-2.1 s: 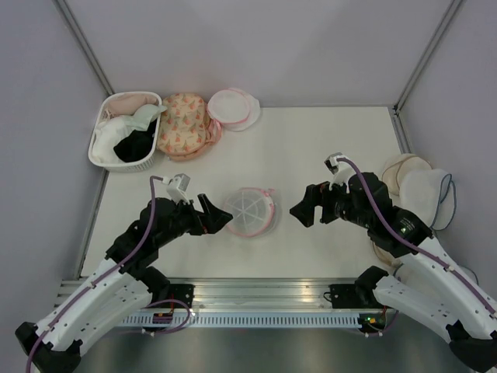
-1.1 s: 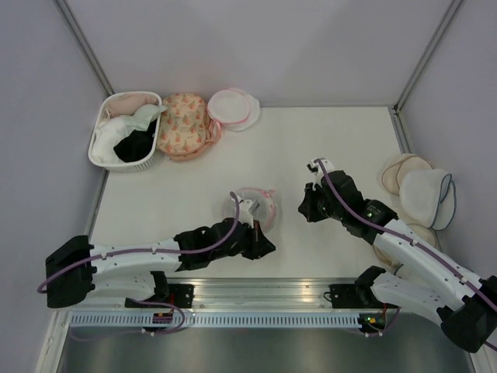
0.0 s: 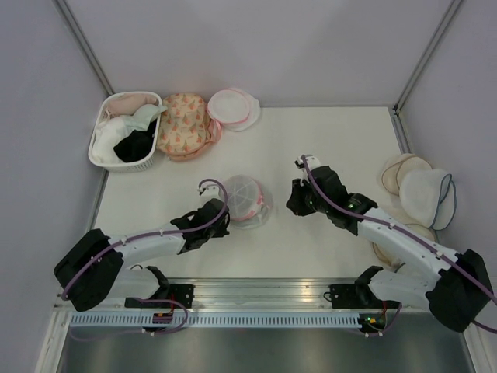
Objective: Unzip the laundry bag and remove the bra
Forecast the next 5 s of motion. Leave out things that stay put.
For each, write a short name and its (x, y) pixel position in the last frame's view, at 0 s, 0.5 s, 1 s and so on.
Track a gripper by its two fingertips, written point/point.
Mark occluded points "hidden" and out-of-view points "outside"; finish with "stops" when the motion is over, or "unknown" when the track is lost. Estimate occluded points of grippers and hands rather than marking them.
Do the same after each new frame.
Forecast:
robot's left gripper: (225, 225)/(225, 225) (217, 201)/(217, 201) (227, 178)/(227, 178) (210, 175)/(230, 167) (217, 216)/(221, 196) (233, 213)/(235, 190) (239, 206)/(241, 193) (243, 196)/(243, 196) (244, 201)/(244, 201) stops
robot's right gripper: (287, 204)/(291, 203) (252, 190)/(269, 185) (261, 192)/(279, 187) (271, 196)/(293, 190) (274, 203)/(297, 198) (277, 202)/(300, 197) (278, 201)/(300, 197) (280, 202)/(288, 200) (255, 208)/(266, 205) (250, 209)/(259, 207) (253, 208)/(253, 208)

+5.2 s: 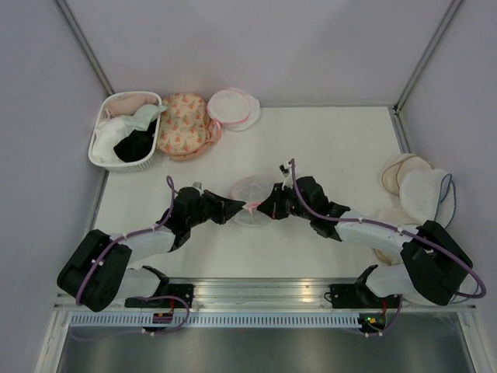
white mesh laundry bag with pink zipper: (255, 201) (261, 203) (268, 202) (271, 202) (273, 202) (273, 207) (261, 211) (257, 208) (262, 203) (264, 203) (263, 209)
robot's left gripper: (245, 203)/(245, 203) (249, 207)/(249, 207) (254, 193)/(254, 193) (229, 196)/(247, 187) (250, 220)/(267, 209) (265, 208)/(273, 203) (256, 197)/(256, 197) (244, 194)/(244, 194) (240, 181)/(254, 170) (253, 208)/(270, 202) (255, 212)/(262, 209)
robot's right gripper: (259, 207)/(259, 207) (286, 216)/(286, 216) (301, 210)/(301, 210) (289, 220)/(289, 220) (273, 225)/(273, 225) (270, 229)/(270, 229) (271, 233)/(271, 233) (283, 228)/(283, 228) (283, 222)/(283, 222) (263, 225)/(263, 225) (262, 225)/(262, 225)

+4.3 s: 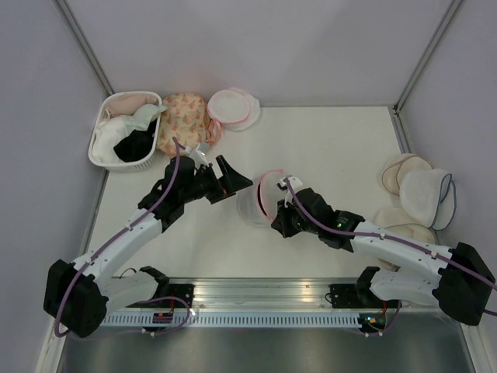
white mesh laundry bag with pink zipper: (265, 200) (264, 206) (262, 213) (260, 207) (259, 205) (260, 207) (263, 218) stops
black lace bra: (262, 201) hidden hidden hidden hidden (257, 207) hidden hidden hidden (259, 215) (259, 215)
robot's left gripper: (235, 191)/(251, 182) (249, 214)/(268, 208) (260, 210)/(260, 210) (251, 200)/(251, 200) (252, 182)/(262, 178) (239, 190)/(258, 183) (257, 210)/(258, 209) (252, 203)/(252, 203) (244, 210)/(255, 204) (228, 207)/(245, 197) (244, 199)/(244, 199)
robot's right gripper: (272, 225)/(272, 225) (262, 225)/(262, 225) (263, 227)/(263, 227) (281, 234)/(281, 234) (285, 221)/(285, 221) (267, 225)/(267, 225) (256, 230)/(256, 230) (263, 240)/(263, 240) (286, 236)/(286, 236) (295, 235)/(295, 235) (295, 233)/(295, 233)

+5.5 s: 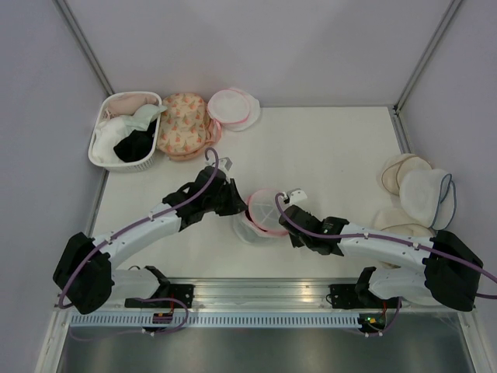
white mesh laundry bag with pink zipper: (263, 217) (266, 219) (266, 219) (267, 220) (269, 221) (284, 222) (284, 222) (285, 222) (283, 223) (270, 229) (273, 250)
black lace bra: (259, 217) (262, 219) (262, 220) (263, 220) (264, 221) (264, 219) (264, 220) (264, 220) (264, 221) (259, 234) (255, 262)
robot's left gripper: (244, 207)/(246, 207) (246, 217)/(246, 217) (246, 219)/(246, 219) (248, 220)/(248, 220) (247, 219)/(247, 219) (242, 226)/(242, 226) stops
robot's right gripper: (295, 234)/(295, 234) (296, 229)/(307, 226) (258, 220)/(282, 209) (251, 215)/(275, 205) (272, 205)/(297, 198) (300, 199)/(329, 197) (262, 216)/(283, 208) (256, 221)/(273, 216) (264, 217)/(264, 217) (253, 233)/(253, 233) (261, 274)/(261, 274)

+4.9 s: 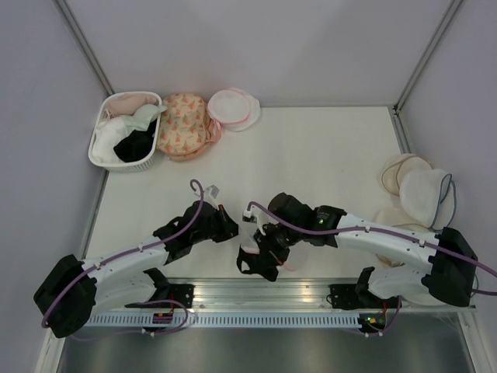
white mesh laundry bag with pink zipper: (269, 243) (284, 267) (281, 268) stops
black lace bra: (259, 260) (245, 256) (242, 203) (247, 196) (240, 209) (225, 197) (192, 155) (141, 99) (109, 110) (108, 117) (111, 125)
robot's left gripper: (243, 229)/(243, 229) (242, 226)/(242, 226) (236, 223)/(246, 220) (229, 200)/(240, 209) (247, 209)/(252, 221) (246, 205)/(247, 206) (204, 152)/(205, 151) (149, 91)/(150, 90) (109, 114)/(127, 100) (134, 107)/(154, 92) (179, 159)/(200, 152)
robot's right gripper: (260, 267)/(260, 267) (250, 258)/(250, 258) (263, 197)/(263, 197) (264, 194)/(264, 194) (248, 216)/(248, 216) (254, 212)/(274, 198) (279, 199)/(305, 187) (275, 215)/(300, 204) (263, 220)/(287, 209) (290, 206)/(318, 206) (313, 248)/(339, 253)

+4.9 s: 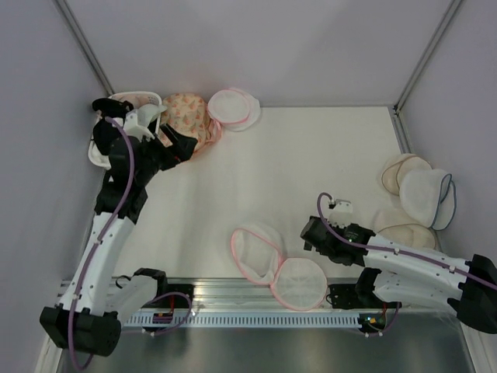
white mesh laundry bag with pink zipper: (279, 267) (278, 268) (274, 269) (261, 265) (228, 260) (225, 237) (266, 208) (293, 188) (295, 197) (292, 200) (290, 201)
robot's left gripper: (173, 148)/(195, 139) (182, 178)/(202, 174) (185, 191)/(204, 186) (186, 193)/(205, 189) (187, 195)/(205, 191) (186, 198)/(205, 194) (186, 199)/(204, 195) (183, 201)/(202, 197) (184, 203)/(202, 199) (210, 214)/(215, 215) (209, 212)/(223, 214)
robot's right gripper: (311, 241)/(338, 246) (304, 263)/(331, 268) (299, 277)/(320, 280) (301, 283)/(301, 283) (254, 285)/(254, 285) (258, 220)/(258, 220) (315, 182)/(315, 182) (280, 193)/(280, 193) (254, 201)/(280, 190) (279, 188)/(307, 184) (274, 190)/(299, 188)

